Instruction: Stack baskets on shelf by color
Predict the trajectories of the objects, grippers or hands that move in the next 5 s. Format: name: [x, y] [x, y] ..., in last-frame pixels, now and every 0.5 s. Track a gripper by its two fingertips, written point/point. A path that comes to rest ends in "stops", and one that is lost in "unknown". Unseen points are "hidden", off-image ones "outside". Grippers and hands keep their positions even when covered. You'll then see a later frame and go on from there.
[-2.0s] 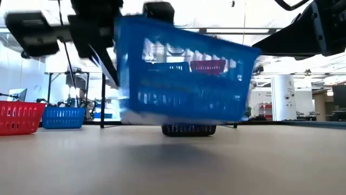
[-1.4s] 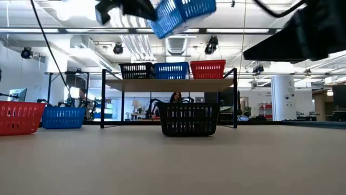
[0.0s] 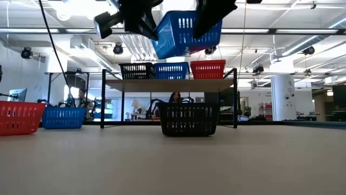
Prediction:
blue plastic basket: [187, 34] [182, 27] [177, 45] [174, 61] [172, 68] [172, 68] [171, 67] [170, 67] [171, 67] stops
robot's left gripper: [158, 39]/[158, 39] [133, 28]/[129, 33] [116, 29]/[115, 30] [117, 33]/[116, 33] stops
robot's right gripper: [192, 48]/[191, 47] [174, 38]/[174, 38] [166, 43]/[166, 43] [171, 62]/[171, 62] [169, 59]/[170, 60] [170, 68]/[171, 69] [168, 53]/[168, 54] [166, 59]/[166, 60] [163, 55]/[164, 56] [168, 61]/[170, 62] [173, 67]/[173, 67]

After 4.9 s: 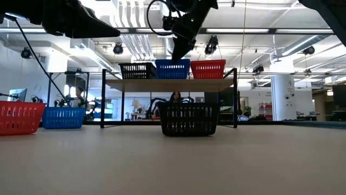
black plastic basket: [189, 119] [189, 119] [189, 119] [189, 119] [189, 119] [189, 119] [189, 119] [189, 119] [189, 119] [188, 119] [176, 92]
robot's left gripper: [119, 32]/[117, 32] [119, 32]/[117, 32] [120, 28]/[119, 27] [121, 27]/[122, 28] [127, 47]/[129, 48] [151, 61]/[152, 61] [141, 34]/[141, 33] outside [165, 24]/[161, 20] [187, 105]/[186, 106] [185, 89]/[185, 89]
robot's right gripper: [172, 67]/[173, 67] [177, 68]/[177, 68] [195, 52]/[197, 52] [195, 72]/[195, 72] [191, 67]/[191, 67] [191, 66]/[191, 66] [194, 50]/[194, 50] [239, 76]/[239, 76] [251, 107]/[251, 107] [263, 93]/[263, 93] [273, 67]/[273, 67]

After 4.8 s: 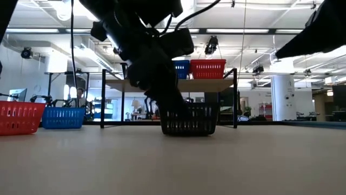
black plastic basket: [188, 119] [158, 51] [140, 25] [139, 51] [138, 56] [138, 63] [138, 65] [138, 67] stops
red plastic basket: [16, 118] [16, 118] [16, 118] [16, 118] [16, 118] [16, 118] [16, 118] [16, 118] [16, 118] [22, 116] [60, 110]
robot's left gripper: [186, 116]/[186, 117] outside [136, 16]/[136, 16] [142, 46]/[142, 46] [138, 47]/[138, 48] [136, 47]/[136, 48] [103, 35]/[99, 33] [37, 66]/[37, 65] [7, 97]/[11, 96] [30, 107]/[30, 107] [44, 88]/[44, 88]
robot's right gripper: [272, 72]/[272, 72] [271, 78]/[271, 78] [269, 92]/[269, 92] [268, 89]/[268, 89] [267, 88]/[267, 88] [267, 88]/[267, 88] [267, 87]/[267, 87] [267, 88]/[267, 88] [268, 91]/[268, 91] [269, 92]/[269, 92] [263, 87]/[263, 87]

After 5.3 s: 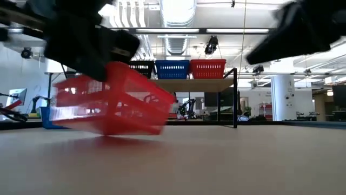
red plastic basket: [112, 101] [149, 110] [162, 101] [195, 33] [199, 28] [206, 51] [209, 60] [209, 67] stops
robot's left gripper: [108, 79]/[107, 79] [133, 92]/[132, 92] [138, 87]/[120, 88] [112, 74]/[107, 74] [121, 71]/[117, 68] [121, 71]/[117, 68] [121, 71]/[117, 68] [121, 71]/[117, 68] [122, 71]/[117, 68] [122, 71]/[117, 68] [124, 67]/[120, 62]
robot's right gripper: [240, 79]/[239, 77] [184, 106]/[176, 102] [180, 135]/[180, 134] [210, 16]/[210, 16] [202, 36]/[202, 36] [211, 56]/[211, 56] [213, 56]/[213, 56] [209, 56]/[209, 57] [200, 61]/[200, 61] [196, 63]/[196, 63] [209, 61]/[210, 61]

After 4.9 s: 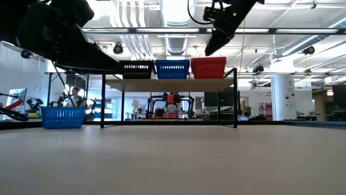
blue plastic basket: [63, 118] [63, 118] [63, 118] [63, 118] [63, 104] [64, 81] [144, 26] [171, 42] [172, 55] [171, 67] [171, 67]
robot's left gripper: [122, 70]/[118, 67] [96, 58]/[93, 53] [60, 89]/[64, 93] [63, 106]/[67, 109] [57, 114]/[58, 114] [42, 66]/[41, 65] outside [173, 34]/[173, 34] [170, 49]/[170, 49] [168, 43]/[168, 43] [167, 57]/[169, 58]
robot's right gripper: [205, 60]/[206, 60] [205, 38]/[205, 39] [241, 69]/[239, 69] [251, 78]/[249, 78] [249, 77]/[248, 77] [249, 74]/[247, 74] [248, 72]/[246, 72] stops

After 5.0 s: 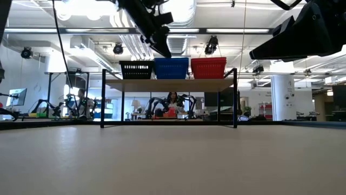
black plastic basket: hidden hidden hidden hidden hidden hidden hidden [141, 102] [132, 119] stops
robot's left gripper: [167, 57]/[169, 58] [175, 52]/[177, 52] [162, 38]/[162, 37] [162, 55]/[161, 54] [152, 67]/[151, 66] [151, 63]/[149, 62] [116, 41]/[113, 40] [87, 22]/[81, 21] [120, 26]/[113, 20] [139, 91]/[135, 88] [137, 112]/[135, 113]
robot's right gripper: [247, 70]/[245, 71] [249, 54]/[248, 54] [303, 4]/[301, 6] outside outside outside [179, 97]/[179, 97] [134, 97]/[134, 98] [164, 88]/[167, 85] [250, 88]/[250, 87] [259, 102]/[260, 100]

